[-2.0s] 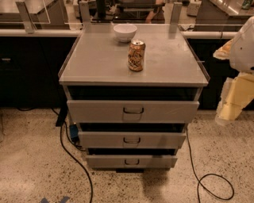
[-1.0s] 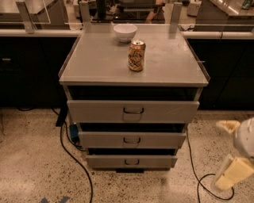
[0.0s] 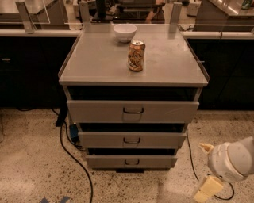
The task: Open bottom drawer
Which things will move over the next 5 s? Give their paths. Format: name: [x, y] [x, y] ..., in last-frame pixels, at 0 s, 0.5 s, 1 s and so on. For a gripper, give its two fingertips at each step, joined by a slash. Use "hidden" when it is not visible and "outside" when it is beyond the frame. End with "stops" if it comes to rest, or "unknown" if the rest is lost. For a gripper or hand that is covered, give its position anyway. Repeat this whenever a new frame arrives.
white gripper with yellow fingers: [200, 145]/[196, 200] [178, 150]/[174, 200] [171, 151]/[167, 199] [169, 152]/[164, 199] [159, 157]/[153, 200] [153, 160]/[145, 201] [152, 161]/[144, 201] [150, 160]/[140, 198] [147, 165]/[136, 198] [148, 164]/[135, 196] [149, 162]/[133, 192]

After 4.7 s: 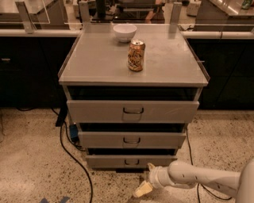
gray drawer with black handle: [131, 160] [131, 160] [131, 160] [131, 160] [131, 160] [131, 160] [131, 160] [131, 165] [132, 172] [132, 173] [132, 175]
white gripper with yellow fingers: [148, 164]/[135, 195] [149, 161]/[133, 190] [149, 158]/[132, 186] [149, 155]/[132, 182] [151, 149]/[133, 174] [148, 150]/[131, 174] [147, 152]/[130, 176] [147, 158]/[130, 181] [148, 165]/[130, 188] [153, 173]/[135, 196] [155, 177]/[137, 201]

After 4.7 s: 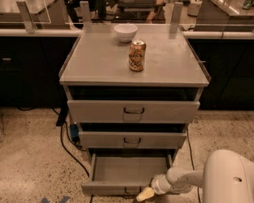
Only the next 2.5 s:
white gripper with yellow fingers: [155, 176]/[137, 199] [155, 178]/[137, 201] [159, 183]/[141, 201] [162, 189]/[144, 201] [162, 190]/[145, 201] [164, 192]/[148, 201]

